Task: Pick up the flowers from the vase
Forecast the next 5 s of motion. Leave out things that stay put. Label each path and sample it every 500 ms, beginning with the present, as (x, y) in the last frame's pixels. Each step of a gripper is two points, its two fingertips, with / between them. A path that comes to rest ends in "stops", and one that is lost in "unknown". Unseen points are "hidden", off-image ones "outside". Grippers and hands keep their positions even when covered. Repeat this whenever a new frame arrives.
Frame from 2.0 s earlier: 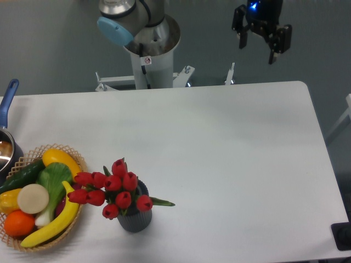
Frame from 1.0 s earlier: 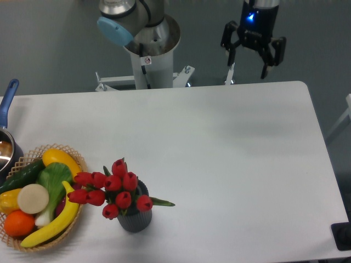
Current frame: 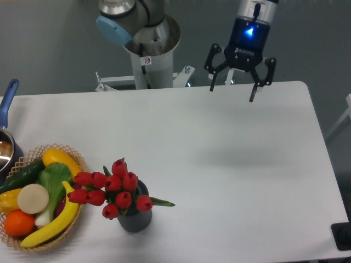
gripper: (250, 100)/(214, 90) (228, 120)/(194, 107) (208, 131)/(176, 115) (182, 142)/(156, 122) (165, 154)/(142, 131) (158, 169)/(135, 142) (158, 180)/(136, 153) (153, 193)/(132, 165) (147, 201)/(127, 173) (136, 205)/(118, 175) (127, 205)/(110, 175)

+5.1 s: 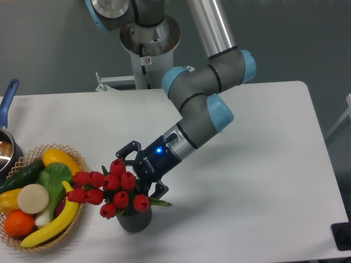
red tulip bouquet: (112, 190) (109, 186) (108, 185) (117, 182) (121, 180) (116, 178) (108, 170) (102, 153) (111, 143) (147, 136) (196, 135)
gripper: (127, 205)/(110, 176) (122, 202)/(111, 183) (122, 201)/(113, 185) (129, 200)/(119, 185) (134, 197)/(123, 182) (127, 197)/(116, 182) (120, 190)/(107, 174) (112, 173)/(98, 156) (118, 169)/(100, 151) (154, 162)/(134, 146) (200, 162)/(178, 148)

